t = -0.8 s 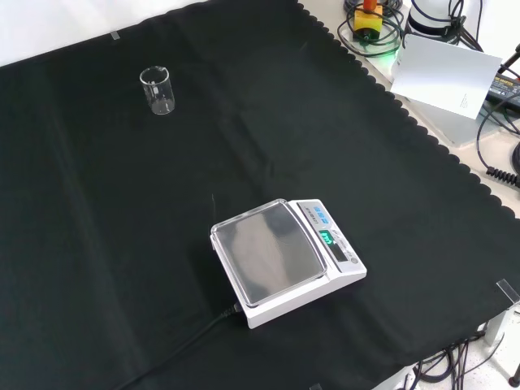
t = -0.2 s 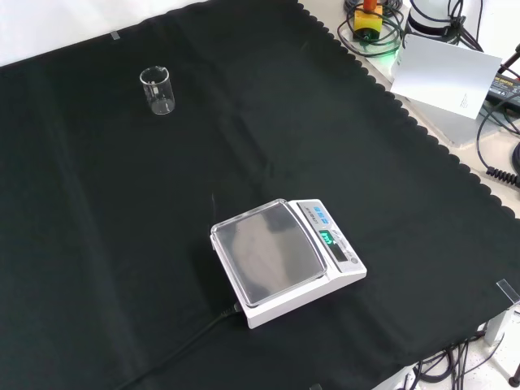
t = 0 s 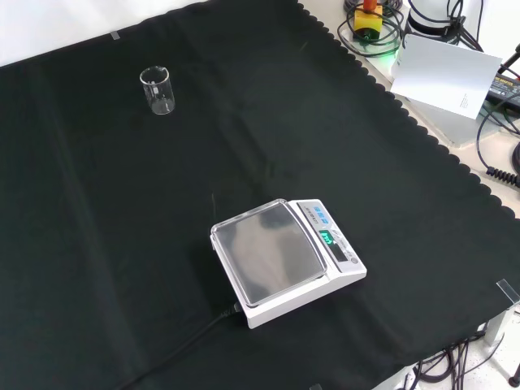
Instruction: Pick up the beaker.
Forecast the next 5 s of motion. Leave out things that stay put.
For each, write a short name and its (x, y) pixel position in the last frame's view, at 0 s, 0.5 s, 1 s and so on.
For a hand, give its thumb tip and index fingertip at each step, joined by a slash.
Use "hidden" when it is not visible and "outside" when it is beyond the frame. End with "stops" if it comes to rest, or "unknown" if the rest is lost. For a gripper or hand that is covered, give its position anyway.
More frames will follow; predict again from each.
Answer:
white robot hand: outside outside outside (203, 12)/(154, 0) (184, 27)/(129, 6) (167, 56)/(112, 24) (164, 74)/(110, 46) (167, 85)/(115, 60) (166, 92)/(114, 66) (165, 98)/(114, 73) (165, 102)/(120, 80)

